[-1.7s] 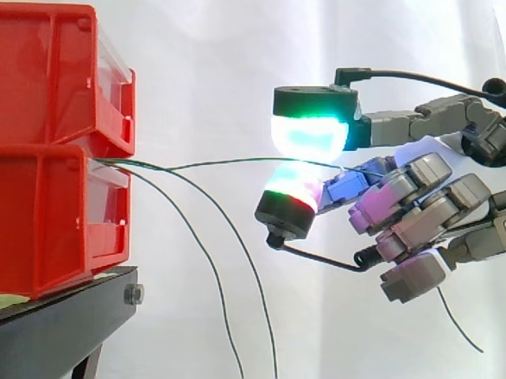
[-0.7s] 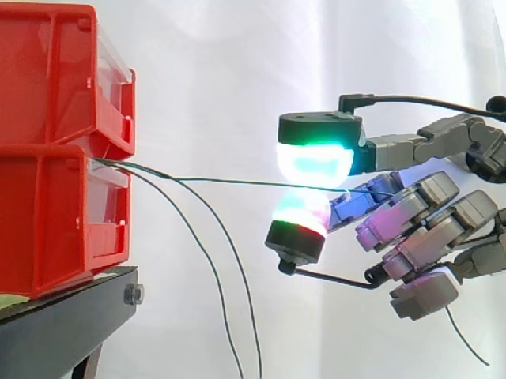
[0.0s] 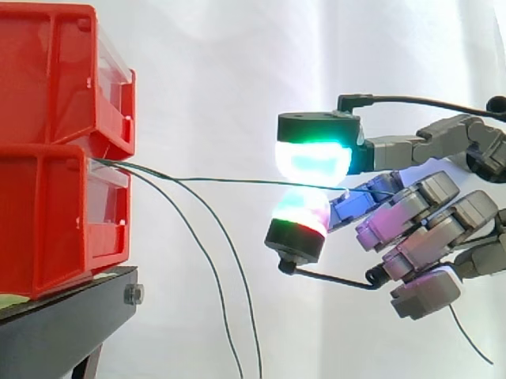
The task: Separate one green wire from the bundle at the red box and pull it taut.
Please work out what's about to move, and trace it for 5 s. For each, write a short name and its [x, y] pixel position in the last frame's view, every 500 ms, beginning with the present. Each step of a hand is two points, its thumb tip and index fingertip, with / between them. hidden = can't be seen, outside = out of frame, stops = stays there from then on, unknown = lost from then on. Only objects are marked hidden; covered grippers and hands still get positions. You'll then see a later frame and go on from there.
thin green wire: [326, 188] [324, 184] [323, 179] [320, 166] [317, 149] [316, 149] [315, 154] [315, 158] [307, 151] [298, 144] [301, 148]
five-fingered robot hand: [310, 181]/[306, 190] [308, 177]/[306, 190] [307, 174]/[306, 189] [303, 161]/[302, 170] [299, 145]/[298, 154] [299, 143]/[298, 153] [300, 148]/[298, 157] [300, 152]/[299, 160] [296, 146]/[294, 155] [289, 139]/[288, 148] [289, 144]/[288, 152]

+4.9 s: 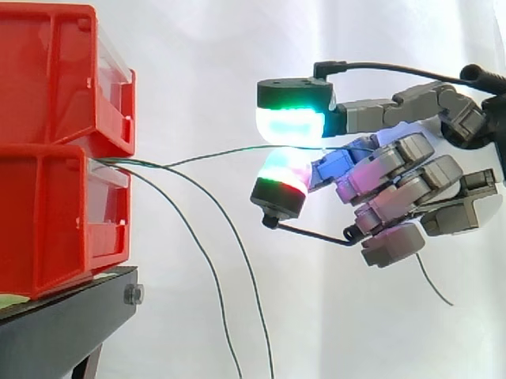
thin green wire: [300, 148] [302, 150] [304, 152] [305, 153] [305, 154] [305, 165] [305, 165] [306, 164] [312, 187] [319, 194] [317, 239]
five-fingered robot hand: [289, 144]/[288, 152] [290, 146]/[290, 156] [291, 148]/[292, 160] [292, 148]/[294, 163] [293, 148]/[293, 164] [295, 160]/[293, 168] [295, 160]/[293, 168] [294, 159]/[293, 167] [302, 183]/[300, 191] [303, 190]/[302, 198] [320, 236]/[319, 244]

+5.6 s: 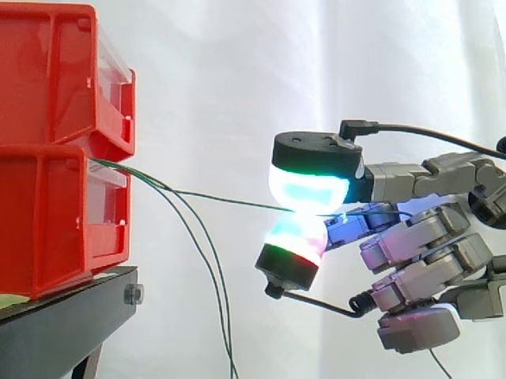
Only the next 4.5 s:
thin green wire: [319, 215] [319, 215] [320, 217] [302, 241] [231, 284] [208, 256] [205, 246] stops
five-fingered robot hand: [304, 210]/[302, 218] [304, 210]/[302, 218] [305, 211]/[303, 219] [326, 257]/[323, 263] [379, 377]/[378, 377] outside outside outside outside outside

